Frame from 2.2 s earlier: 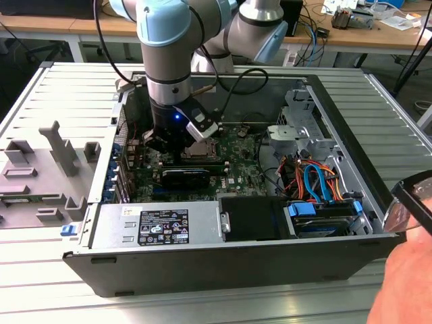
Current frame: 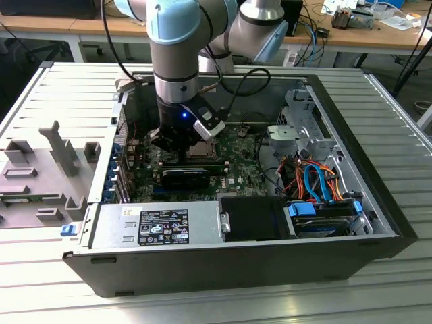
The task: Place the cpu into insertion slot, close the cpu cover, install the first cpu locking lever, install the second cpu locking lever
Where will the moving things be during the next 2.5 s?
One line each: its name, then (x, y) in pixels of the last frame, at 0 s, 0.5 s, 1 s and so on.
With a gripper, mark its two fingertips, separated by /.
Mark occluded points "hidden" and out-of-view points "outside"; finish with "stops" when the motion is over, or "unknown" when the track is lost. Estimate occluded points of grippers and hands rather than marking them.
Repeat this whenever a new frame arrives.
gripper: (181, 159)/(181, 159) (191, 158)/(191, 158) (196, 158)/(196, 158) stops

